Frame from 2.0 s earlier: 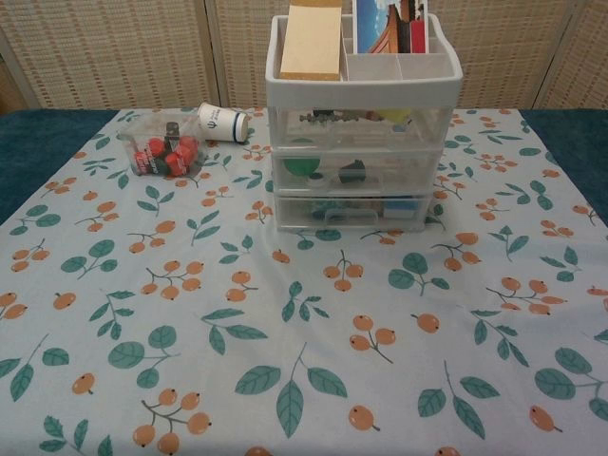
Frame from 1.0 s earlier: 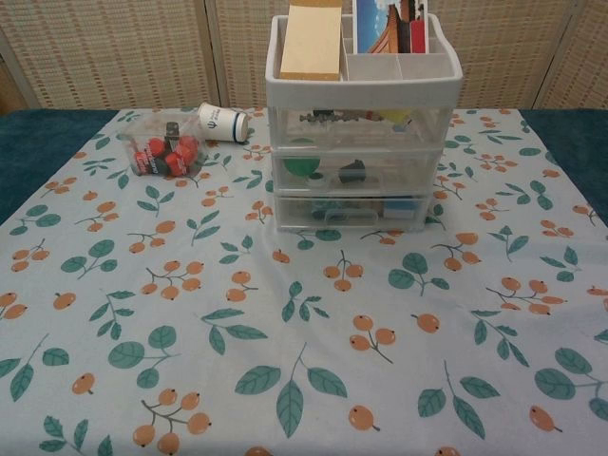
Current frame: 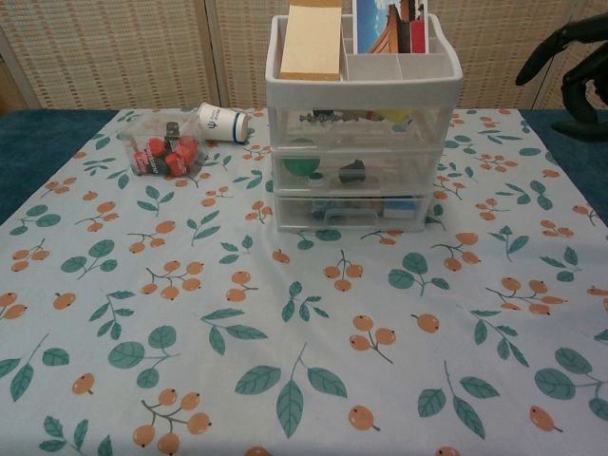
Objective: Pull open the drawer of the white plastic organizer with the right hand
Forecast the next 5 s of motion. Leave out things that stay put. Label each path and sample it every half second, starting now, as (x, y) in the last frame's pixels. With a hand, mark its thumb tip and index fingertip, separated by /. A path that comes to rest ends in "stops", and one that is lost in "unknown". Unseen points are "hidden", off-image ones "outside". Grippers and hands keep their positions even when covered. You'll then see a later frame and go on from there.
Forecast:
white plastic organizer: (359, 122) (359, 122) (359, 122) (359, 122) (358, 122) (355, 125) (358, 129) (357, 134) stops
clear plastic drawer: (359, 116) (359, 116) (359, 116) (359, 116) (357, 117) (355, 121) (358, 127) (359, 140) (361, 149) stops
wooden pencil: (355, 112) (355, 112) (355, 112) (355, 112) (353, 113) (351, 117) (353, 123) (353, 132) (353, 139) stops
black bottle cap: (323, 111) (323, 111) (323, 111) (323, 111) (321, 112) (319, 116) (320, 122) (318, 131) (319, 140) stops
right robot hand: (553, 125)/(518, 83) (468, 172)/(434, 123) (394, 184)/(371, 138) (363, 183)/(345, 143) (351, 179)/(332, 143) (350, 178)/(322, 151) (359, 185)/(327, 160) (365, 207)/(328, 180) (375, 233)/(331, 209) (400, 229)/(349, 198) (462, 164)/(409, 111)

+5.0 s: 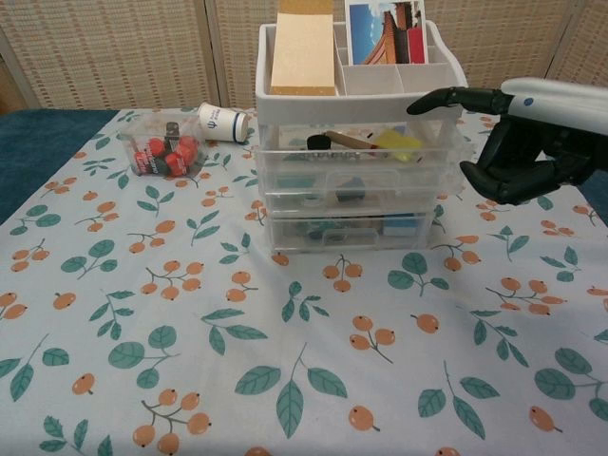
clear plastic drawer: (362, 153) (363, 158) (370, 180) (373, 188) stops
wooden pencil: (353, 142) (354, 147) (359, 168) (361, 178) (344, 202) (340, 207) (340, 207) (339, 206) (339, 204) stops
black bottle cap: (319, 143) (320, 148) (321, 169) (321, 180) (306, 209) (302, 216) (302, 216) (302, 215) (302, 214) (302, 218) (299, 222)
right robot hand: (462, 164)/(409, 111) (458, 191)/(405, 157) (467, 208)/(420, 200) (489, 214)/(427, 181) (488, 146)/(419, 89) (408, 130)/(373, 108) (353, 178)/(336, 151) (343, 203)/(329, 176) (347, 211)/(333, 187) (351, 213)/(341, 194) (356, 210)/(347, 196)

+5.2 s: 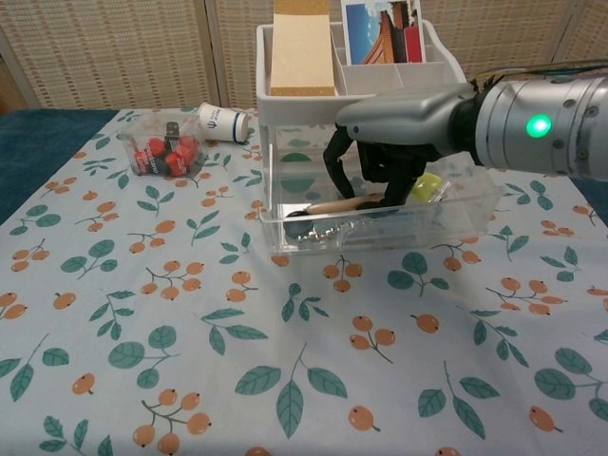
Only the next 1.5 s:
wooden pencil: (345, 204) (345, 187) (459, 138) (544, 169)
right robot hand: (357, 209)/(350, 197) (357, 192)/(351, 180) (470, 144)/(466, 129) (553, 175)/(550, 161)

